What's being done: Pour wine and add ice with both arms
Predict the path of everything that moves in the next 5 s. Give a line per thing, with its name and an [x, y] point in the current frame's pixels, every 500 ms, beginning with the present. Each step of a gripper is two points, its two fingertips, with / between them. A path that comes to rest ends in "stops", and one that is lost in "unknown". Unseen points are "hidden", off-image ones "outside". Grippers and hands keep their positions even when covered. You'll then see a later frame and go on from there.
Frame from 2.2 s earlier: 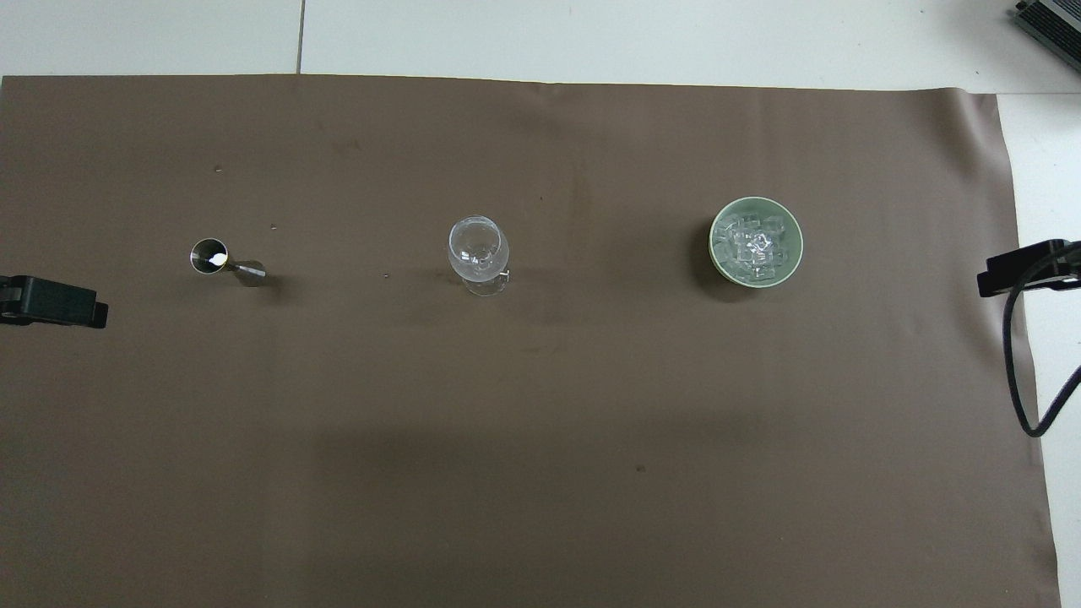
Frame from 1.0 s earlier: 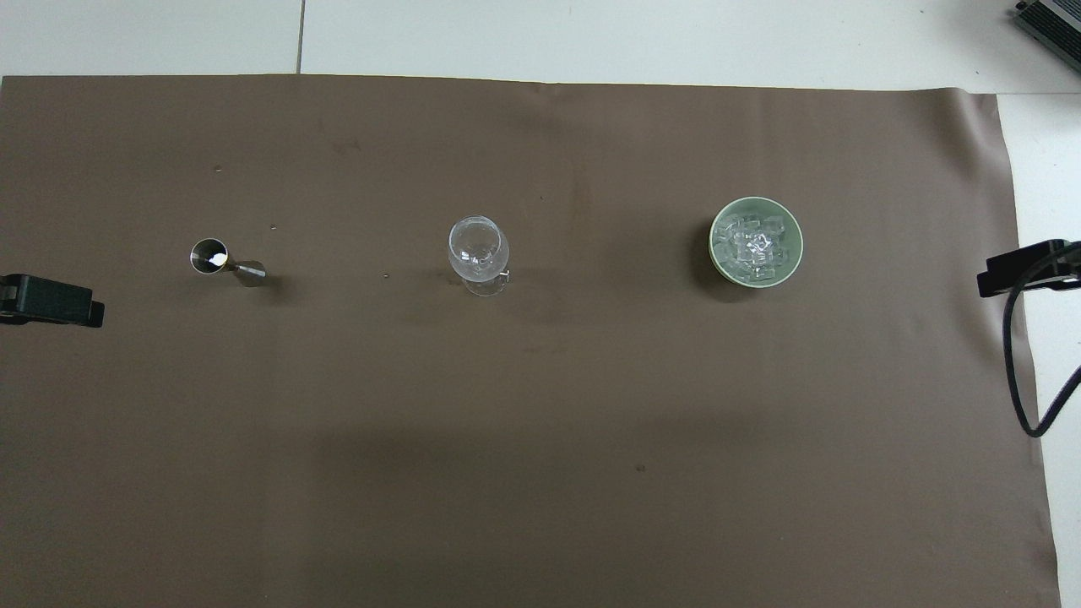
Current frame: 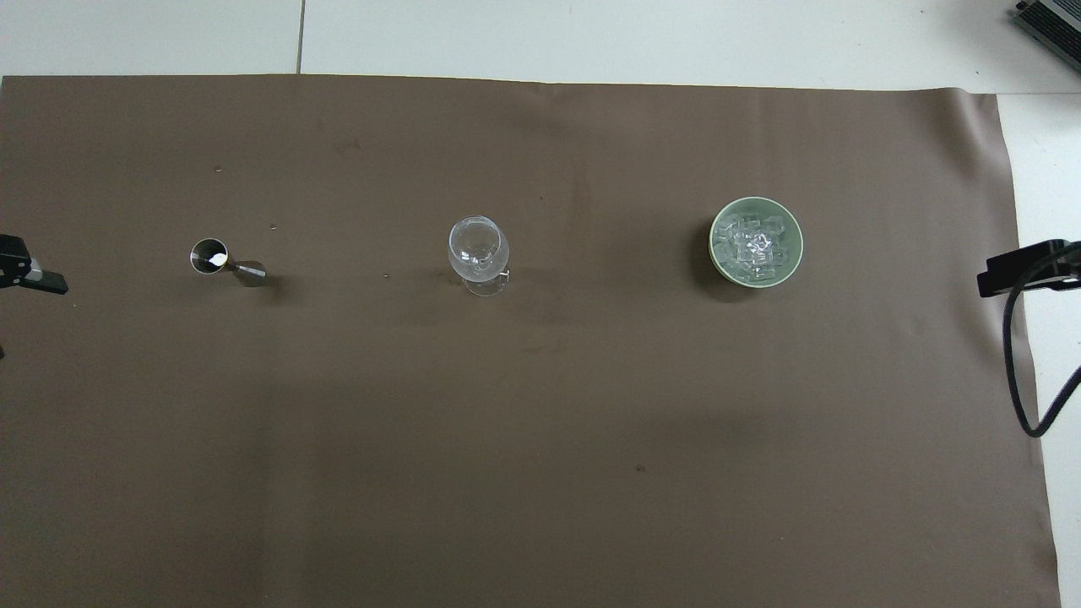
robot's left gripper: [54, 280]/[7, 349] [65, 264]/[60, 344] [70, 260]/[87, 328] [106, 268]/[134, 323] [148, 269]/[177, 317] [170, 263]/[203, 310] [201, 245]/[235, 293] [211, 243]/[246, 290] [217, 242]/[252, 287] [223, 245]/[250, 278] [230, 249]/[248, 271]

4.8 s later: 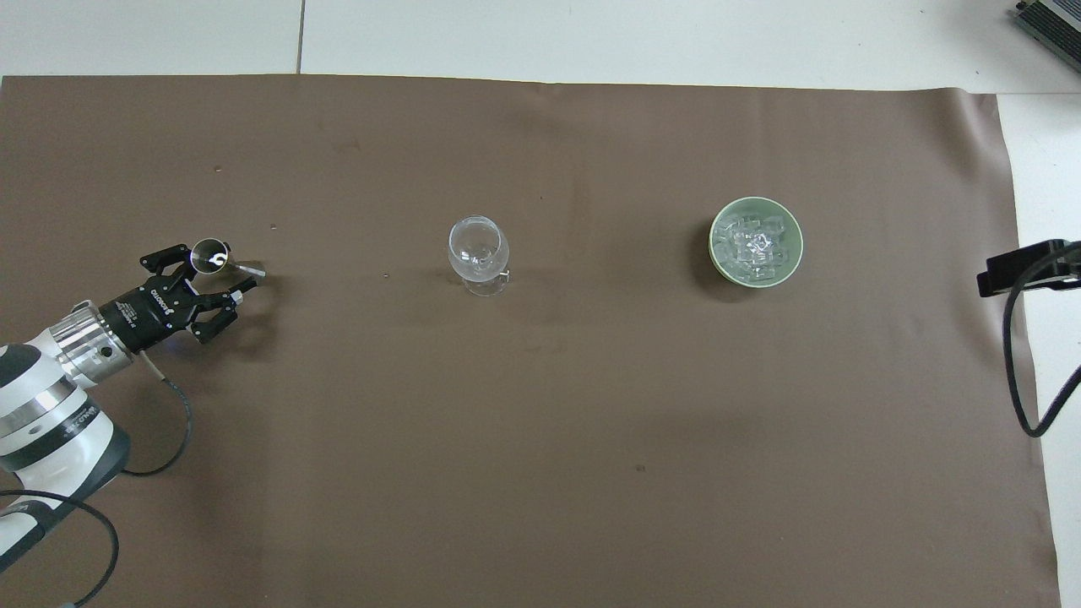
steel jigger: [228, 263] [228, 264] [231, 265] [235, 258] [252, 240] [289, 226] [327, 221] [365, 219] [398, 217] [413, 219] [426, 226]
robot's left gripper: [228, 247]/[249, 274] [234, 253]/[245, 266] [236, 254]/[245, 265] [240, 252]/[248, 262] [267, 226]/[275, 237] [299, 214]/[307, 226] [336, 212]/[344, 226] [366, 211]/[375, 225] [403, 214]/[413, 228] [410, 213]/[420, 227] [423, 216]/[432, 231]

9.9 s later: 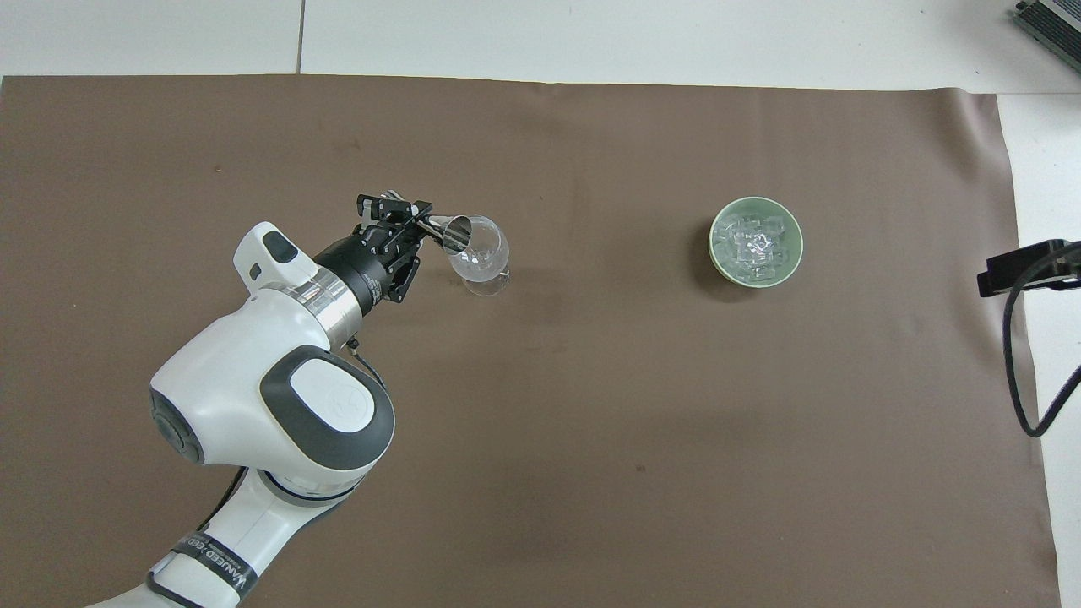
steel jigger: [432, 221] [426, 214] [426, 213] [431, 212] [433, 209] [433, 205] [430, 204] stops
robot's left gripper: [423, 202]/[426, 217] [419, 195]/[422, 210] [420, 193]/[422, 208] [427, 195]/[428, 209] [428, 190]/[429, 204] [429, 187]/[429, 201] [427, 186]/[426, 200] [425, 185]/[424, 198] stops

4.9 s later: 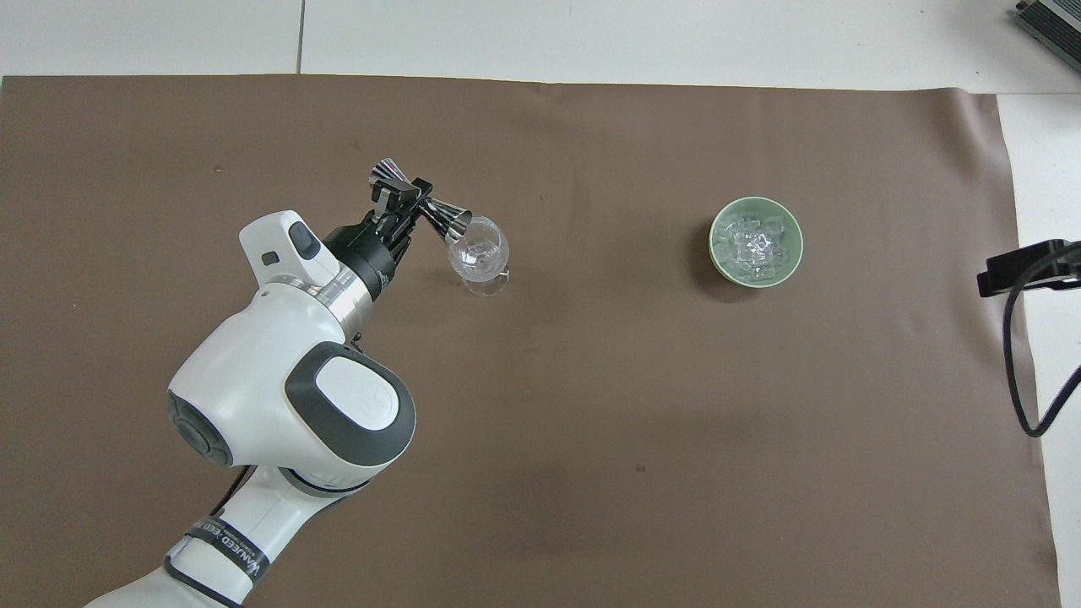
steel jigger: [424, 199] [425, 197] [423, 195] [422, 194] [421, 194] [429, 196] [429, 196] [428, 195] [422, 192] [411, 189] [385, 173]
robot's left gripper: [422, 181]/[420, 194] [424, 177]/[421, 190] [422, 176]/[419, 189] [421, 176]/[418, 188] [424, 176]/[420, 188] [429, 177]/[425, 189] [430, 176]/[426, 189] [430, 176]/[426, 188] [425, 174]/[421, 187] [409, 168]/[409, 183] [375, 148]/[381, 165]

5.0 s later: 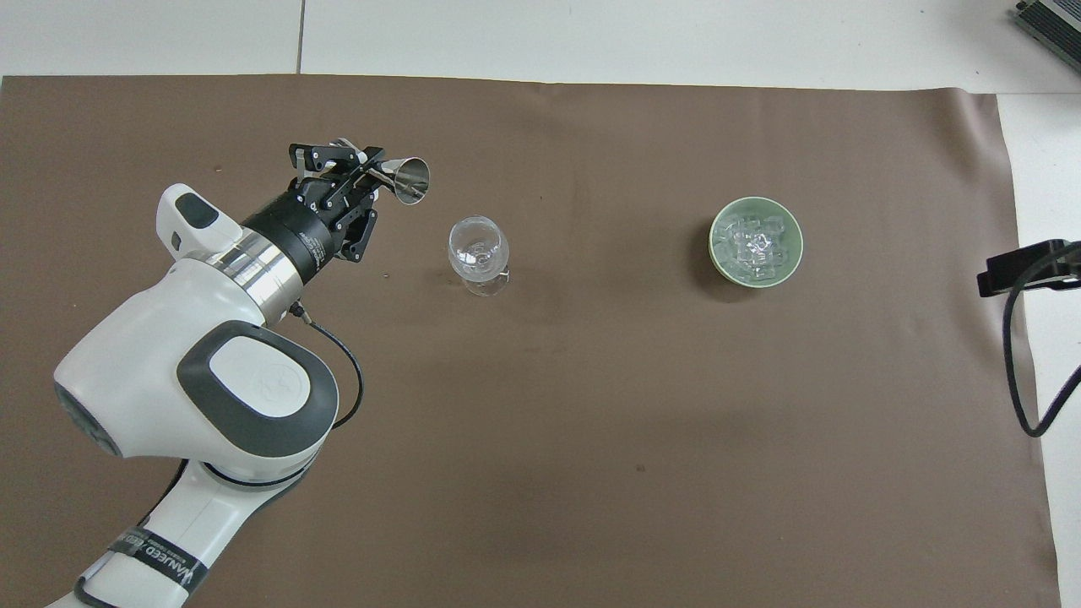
steel jigger: [383, 172] [347, 160] [308, 160] [257, 184] [238, 197] [225, 205] [207, 225] [204, 244] [202, 261] [202, 266] [208, 267]
robot's left gripper: [372, 147]/[378, 164] [339, 142]/[350, 159] [300, 152]/[311, 169] [249, 182]/[258, 196] [254, 193]/[262, 205] [238, 197]/[246, 207] [219, 219]/[226, 229] [217, 238]/[224, 249] [212, 255]/[218, 266] stops

